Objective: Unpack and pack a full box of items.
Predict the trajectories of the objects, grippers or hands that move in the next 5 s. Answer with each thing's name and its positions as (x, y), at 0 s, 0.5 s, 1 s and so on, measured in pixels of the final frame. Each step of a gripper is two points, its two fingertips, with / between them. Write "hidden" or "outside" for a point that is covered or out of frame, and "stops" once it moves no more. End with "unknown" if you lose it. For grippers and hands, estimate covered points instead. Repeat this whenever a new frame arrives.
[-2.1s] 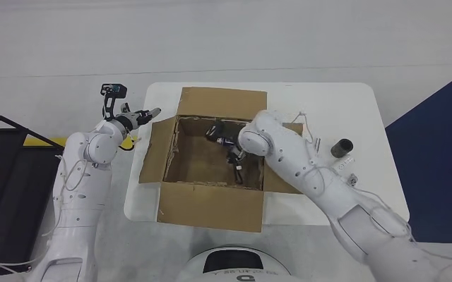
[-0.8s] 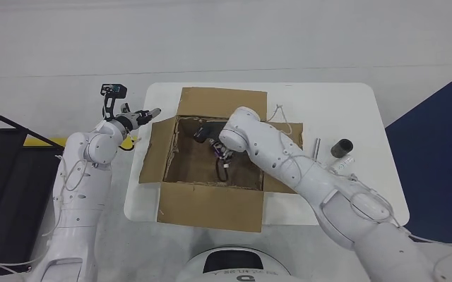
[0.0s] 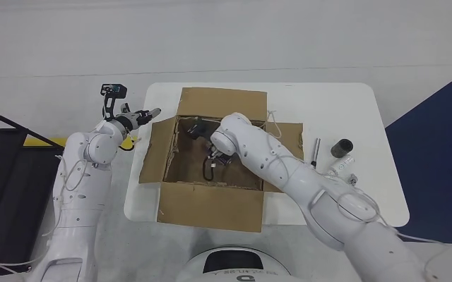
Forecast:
blue spray can: (219, 154) (206, 147) (225, 135) (245, 135) (245, 135) (245, 135) (245, 135) (276, 130) (323, 127) (358, 136) (383, 145)
robot's right gripper: (210, 158)/(222, 144) (202, 149)/(207, 142) (216, 137)/(222, 127) (238, 134)/(246, 125) (238, 134)/(246, 125) (238, 134)/(246, 125) (238, 134)/(246, 125) (239, 134)/(247, 124) (332, 119)/(340, 116) (361, 121)/(369, 120) (383, 141)/(390, 143)

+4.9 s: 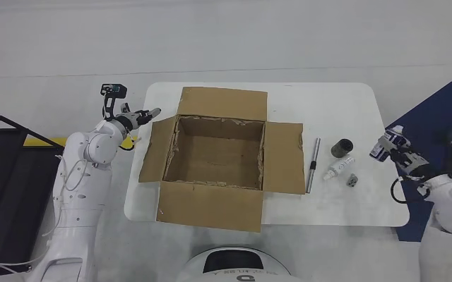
blue spray can: (386, 144) (375, 152) (367, 158) (366, 160) (365, 162) (365, 162) (365, 162) (365, 162) (365, 162) (366, 161) (373, 157)
robot's right gripper: (384, 137)/(390, 138) (367, 151)/(374, 153) (364, 152)/(371, 155) (359, 155)/(373, 160) (361, 146)/(388, 158) (368, 140)/(393, 154) (368, 140)/(393, 154) (365, 148)/(390, 159) (361, 161)/(384, 163) (359, 161)/(377, 163) (365, 160)/(375, 162)

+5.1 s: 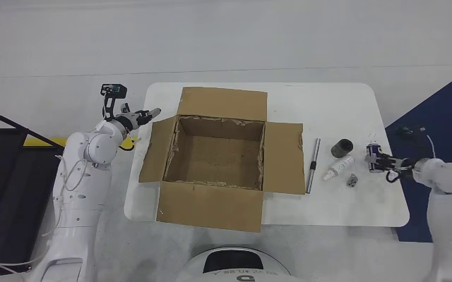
blue spray can: (374, 157) (373, 152) (334, 143) (295, 137) (258, 136) (234, 138) (226, 145) (223, 166) (221, 167) stops
robot's right gripper: (368, 157)/(377, 159) (367, 150)/(370, 154) (349, 133)/(348, 135) (284, 142)/(285, 140) (245, 134)/(251, 133) (226, 145)/(234, 142) (221, 150)/(231, 144) (229, 147)/(245, 135) (301, 138)/(308, 134) (267, 148)/(278, 144) (259, 146)/(270, 143)

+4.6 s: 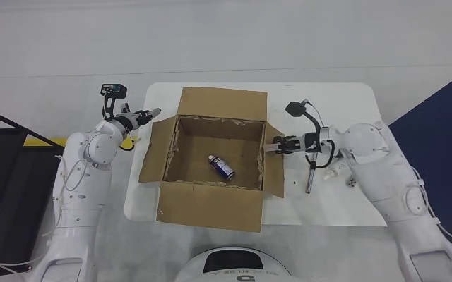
small metal fitting: (352, 180) (352, 180) (352, 180) (352, 180) (352, 180) (352, 180) (352, 179) (353, 176) (355, 167) (354, 156) (351, 142)
robot's right gripper: (263, 147)/(274, 144) (268, 141)/(279, 139) (326, 147)/(329, 143) (330, 154)/(338, 152) (343, 178)/(368, 177) (342, 180)/(365, 181) (346, 179)/(358, 181) (355, 178)/(356, 178) (355, 175)/(356, 175) (359, 145)/(359, 145) (349, 137)/(349, 137)

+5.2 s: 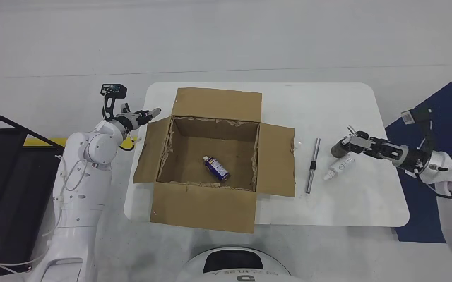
small metal fitting: (350, 137) (305, 139) (233, 143) (222, 149) (210, 145) stops
white spray bottle: (340, 166) (340, 166) (340, 166) hidden (340, 166) (340, 166) (341, 166) (343, 166) (345, 166) (348, 165) (349, 164)
robot's right gripper: (349, 137)/(349, 137) (297, 141)/(297, 141) (234, 145)/(235, 145) (214, 152)/(235, 143) (264, 141)/(287, 127) (346, 141)/(378, 153) (337, 166)/(374, 179) (327, 165)/(363, 178) (332, 166)/(362, 178) (341, 162)/(360, 170) (348, 164)/(356, 167)

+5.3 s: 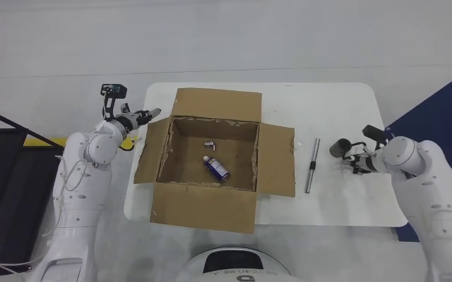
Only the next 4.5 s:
white spray bottle: (349, 163) (347, 162) (356, 146) (323, 144) (254, 155) (230, 155) stops
robot's right gripper: (345, 162)/(356, 167) (342, 162)/(355, 167) (355, 154)/(362, 158) (318, 147)/(321, 147) (240, 154)/(246, 152) (214, 160)/(233, 151) (234, 139)/(274, 129) (290, 124)/(327, 126) (316, 144)/(353, 156) (345, 142)/(363, 153)

